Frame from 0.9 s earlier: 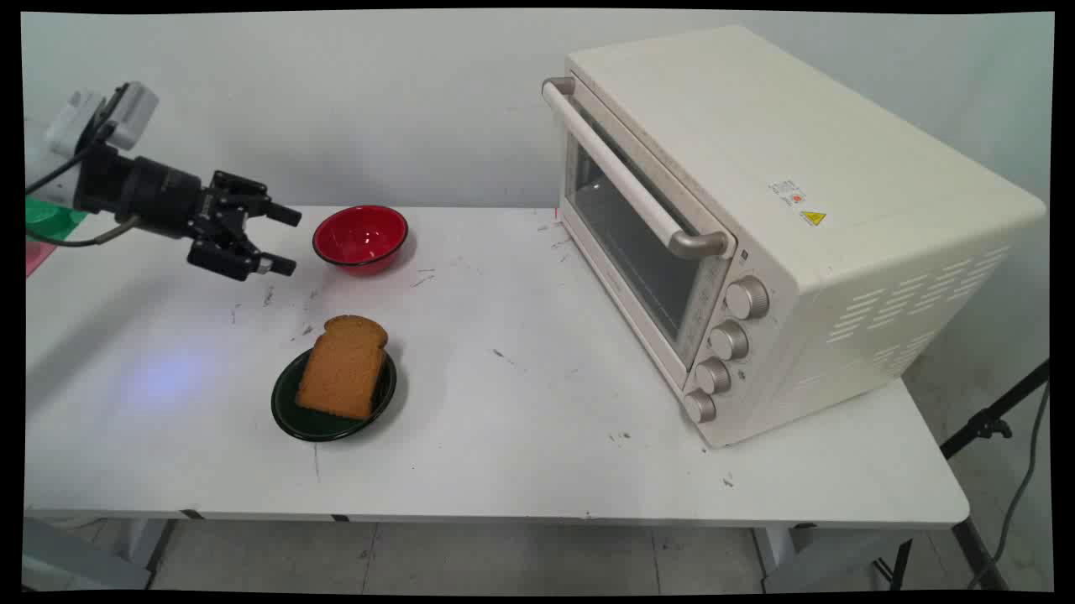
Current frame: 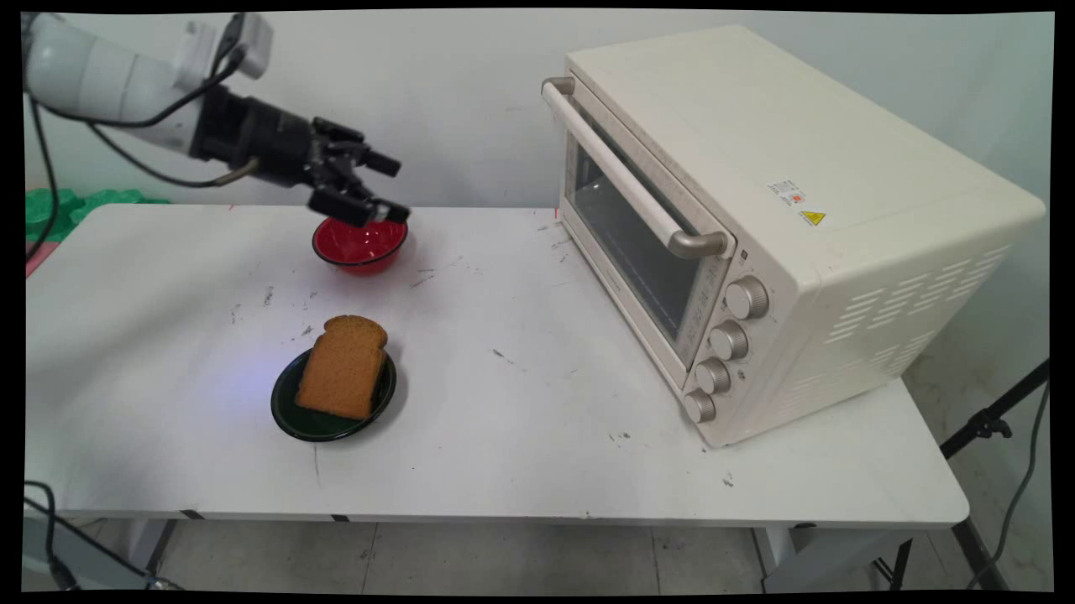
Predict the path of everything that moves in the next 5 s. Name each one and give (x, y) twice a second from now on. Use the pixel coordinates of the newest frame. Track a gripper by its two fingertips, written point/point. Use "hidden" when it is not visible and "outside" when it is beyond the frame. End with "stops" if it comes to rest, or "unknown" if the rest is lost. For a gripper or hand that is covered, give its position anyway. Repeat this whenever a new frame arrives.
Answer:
cream oven door with glass window: (632, 225) (632, 225) (632, 225) (632, 225) (632, 225) (629, 226) (627, 226) (613, 232) (594, 243) (573, 258) (554, 276)
black robot gripper: (398, 168)/(408, 215) (459, 146)/(466, 181) (519, 123)/(523, 148) (572, 106)/(572, 121) (596, 109)/(584, 121) (600, 120)/(587, 133) (603, 131)/(590, 144) (580, 146)/(567, 159) (541, 170)/(526, 183) (505, 198)/(489, 210) (477, 229)/(462, 241)

